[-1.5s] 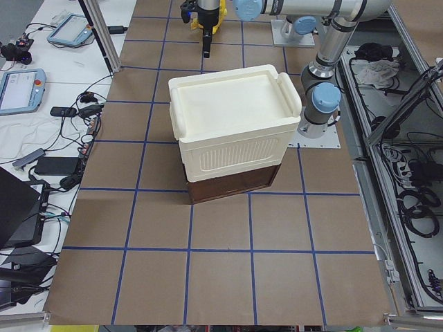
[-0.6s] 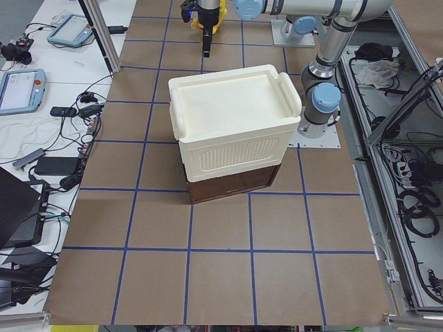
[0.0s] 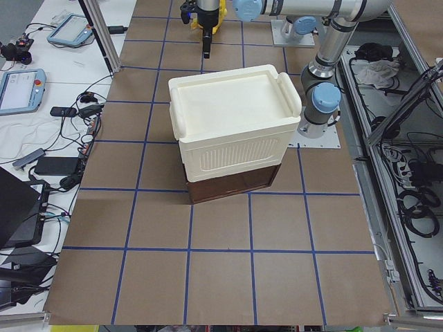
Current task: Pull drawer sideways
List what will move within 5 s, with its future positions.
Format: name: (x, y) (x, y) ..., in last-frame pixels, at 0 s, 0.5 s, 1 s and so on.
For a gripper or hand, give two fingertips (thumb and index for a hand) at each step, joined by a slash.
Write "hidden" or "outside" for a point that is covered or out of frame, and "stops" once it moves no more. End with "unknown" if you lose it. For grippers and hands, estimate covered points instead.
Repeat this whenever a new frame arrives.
black robot gripper: (206, 58)/(206, 52) (207, 61)/(207, 55) (207, 65)/(207, 58) (207, 71)/(207, 64) (207, 80)/(206, 73) (206, 90)/(206, 82) (203, 106)/(203, 98) (203, 111)/(203, 104) (203, 115)/(202, 107) (203, 117)/(203, 110) (204, 119)/(204, 111)

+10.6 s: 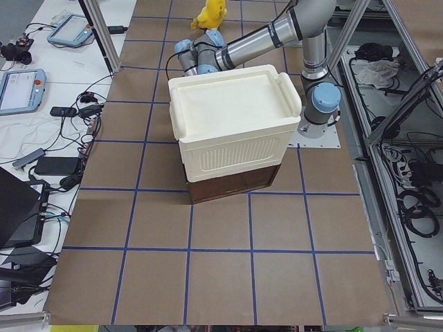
black robot gripper: (206, 120)/(206, 118) (206, 120)/(206, 118) (205, 118)/(205, 116) (204, 117)/(204, 114) (204, 115)/(204, 112) (204, 113)/(204, 111) (204, 111)/(204, 109) (204, 109)/(204, 107) (203, 106)/(203, 104) (203, 104)/(203, 102) (203, 101)/(203, 99)

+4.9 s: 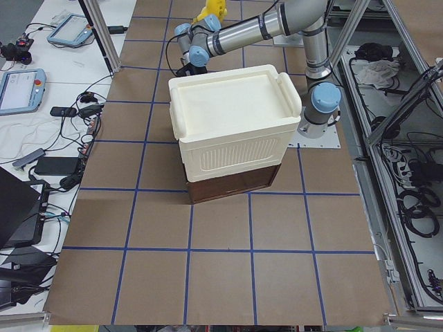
black robot gripper: (203, 102)/(203, 100) (202, 99)/(202, 97) (202, 97)/(202, 95) (201, 95)/(201, 92) (201, 95)/(201, 91) (201, 94)/(201, 89) (201, 93)/(201, 86) (199, 80)/(199, 73) (198, 65)/(198, 58) (196, 50)/(196, 44) (197, 49)/(197, 43)
human hand: outside outside outside outside outside outside outside outside outside (362, 53)/(359, 56) (363, 113)/(358, 116)

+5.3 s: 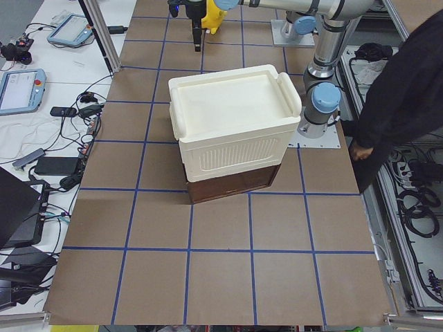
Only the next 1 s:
human hand: (364, 158)/(356, 160) (401, 236)/(394, 235) (420, 278)/(413, 273)

